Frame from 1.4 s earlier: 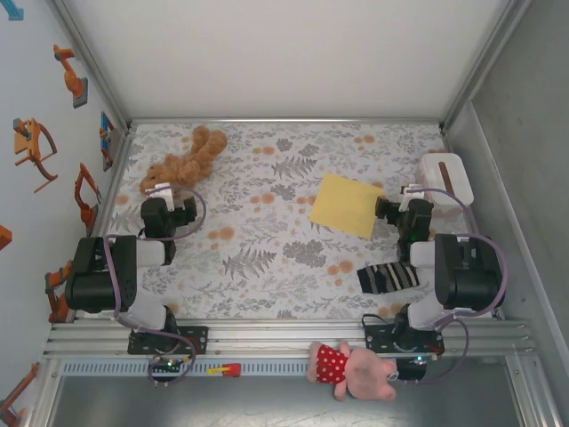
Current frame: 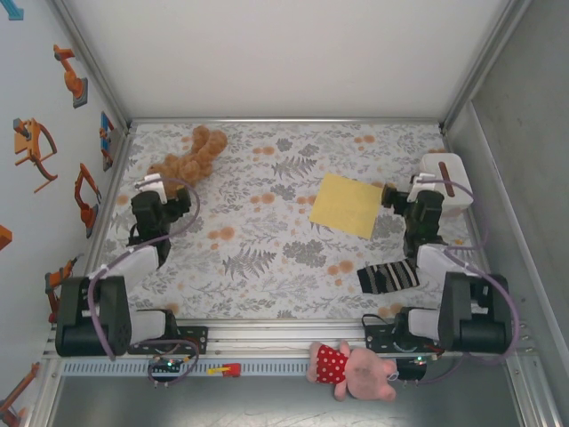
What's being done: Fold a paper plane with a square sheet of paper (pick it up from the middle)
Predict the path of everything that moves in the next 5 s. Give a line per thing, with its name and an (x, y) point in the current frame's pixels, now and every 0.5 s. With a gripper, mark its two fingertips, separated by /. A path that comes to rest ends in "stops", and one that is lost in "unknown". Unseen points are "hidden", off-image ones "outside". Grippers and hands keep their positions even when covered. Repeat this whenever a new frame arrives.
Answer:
yellow paper sheet: (347, 206) (346, 206) (346, 206) (332, 209) (298, 225) (277, 234) (277, 233) (276, 230) (274, 228) (271, 228) (269, 220)
robot's left gripper: (149, 193)/(180, 188) (163, 185)/(190, 173) (203, 203)/(224, 191) (233, 204)/(253, 194) (252, 216)/(265, 210) (257, 228)/(268, 222) (255, 236)/(266, 229) (256, 233)/(274, 220) (257, 234)/(276, 223) (258, 234)/(273, 227) (262, 220)/(269, 218)
robot's right gripper: (392, 185)/(424, 190) (377, 171)/(401, 186) (356, 184)/(371, 195) (339, 196)/(354, 205) (290, 215)/(301, 220) (296, 218)/(304, 223) (298, 227)/(306, 231) (295, 226)/(302, 229) (283, 224)/(289, 227) (282, 225)/(287, 227) (298, 200)/(304, 204)

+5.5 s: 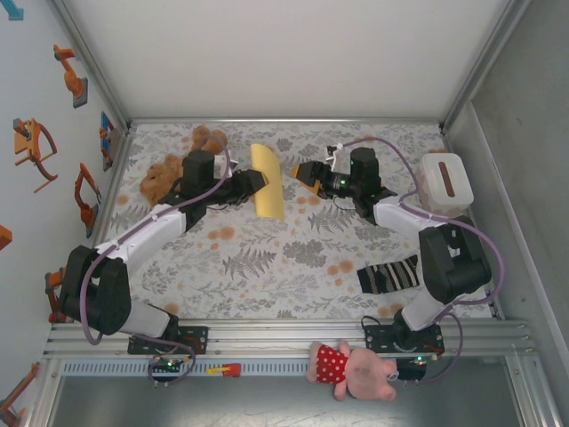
yellow paper sheet: (268, 181) (279, 173) (278, 177) (285, 183) (302, 191) (297, 214) (291, 227) (294, 226) stops
robot's left gripper: (264, 186)/(268, 183) (273, 177)/(276, 173) (269, 182)/(272, 178) (261, 191)/(270, 180) (224, 204)/(244, 189) (227, 219)/(246, 204) (246, 231)/(264, 220) (263, 232)/(279, 223) (276, 228)/(289, 222) stops
robot's right gripper: (292, 172)/(300, 181) (286, 174)/(291, 183) (287, 175)/(290, 180) (293, 180)/(293, 180) (314, 171)/(314, 171) (280, 211)/(280, 211) (280, 217)/(280, 217) (293, 225)/(294, 225) (300, 224)/(301, 224) (301, 225)/(301, 225) (306, 220)/(309, 222)

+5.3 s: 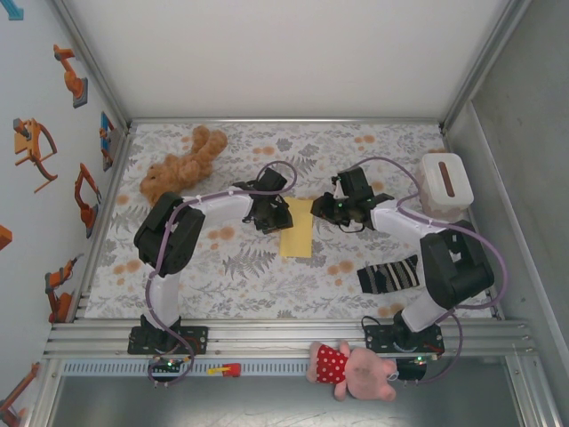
robot's left gripper: (280, 230)/(289, 228) (280, 229)/(287, 228) (280, 230)/(288, 228) (280, 230)/(288, 228) (280, 230)/(288, 228) (280, 230)/(288, 229) (280, 230)/(288, 228) (275, 215)/(285, 213) (297, 217)/(299, 217) (301, 224)/(301, 224) (301, 230)/(301, 229)
robot's right gripper: (313, 210)/(318, 213) (317, 215)/(321, 218) (315, 217)/(319, 219) (315, 216)/(318, 218) (311, 220)/(312, 221) (305, 224)/(305, 224) (304, 226)/(304, 226) stops

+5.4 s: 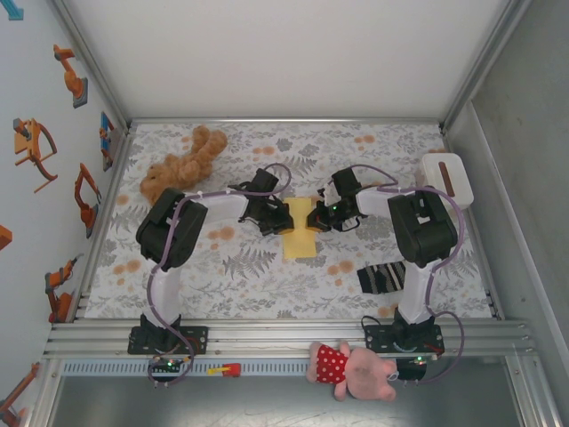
robot's left gripper: (292, 230)/(293, 230) (282, 223)/(282, 223) (294, 224)/(294, 224) (278, 219)/(278, 218) (298, 217)/(298, 217) (280, 212)/(280, 212) (297, 214)/(298, 214) (284, 207)/(284, 207) (280, 195)/(281, 195) (290, 205)/(291, 204) (278, 196)/(278, 196)

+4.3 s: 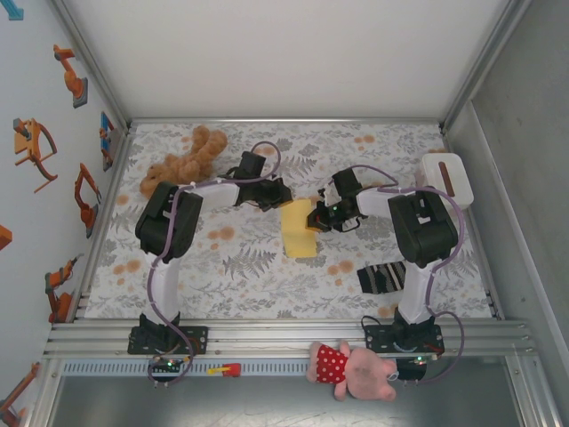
robot's left gripper: (293, 200)/(293, 200) (284, 201)/(284, 200) (291, 210)/(292, 210) (295, 234)/(296, 234) (286, 238)/(286, 238) (298, 234)/(298, 233) (291, 246)/(291, 246) (291, 244)/(291, 244) (297, 251)/(297, 251) (274, 260)/(275, 260) (279, 233)/(282, 232)
robot's right gripper: (308, 230)/(308, 230) (308, 230)/(308, 230) (308, 230)/(308, 230) (308, 230)/(308, 230) (308, 230)/(308, 230) (308, 230)/(308, 230) (308, 230)/(308, 230) (308, 230)/(308, 230) (308, 230)/(308, 230) (307, 228)/(308, 228) (300, 220)/(300, 220)

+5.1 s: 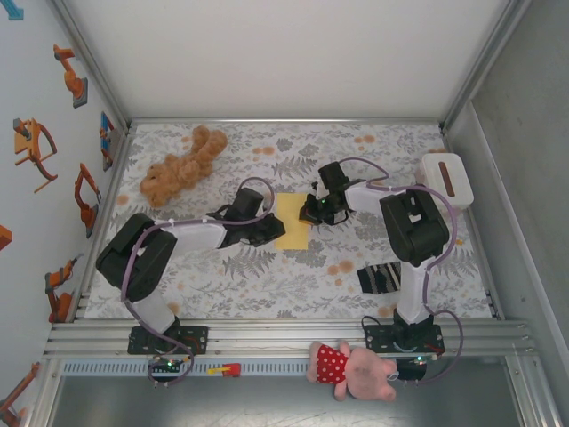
robot's left gripper: (282, 233)/(285, 232) (287, 237)/(289, 236) (275, 250)/(277, 249) (283, 213)/(286, 212) (279, 219)/(283, 217) (278, 220)/(281, 217) (278, 220)/(281, 217) (278, 220)/(281, 218) (279, 218)/(282, 216) (281, 210)/(284, 208) (281, 214)/(283, 213)
robot's right gripper: (300, 220)/(300, 220) (300, 219)/(300, 219) (300, 219)/(300, 219) (302, 211)/(307, 214) (309, 237)/(317, 242) (305, 238)/(313, 243) (305, 243)/(310, 245) (303, 239)/(306, 241) (304, 239)/(304, 240) (305, 240)/(305, 240) (299, 232)/(299, 232)

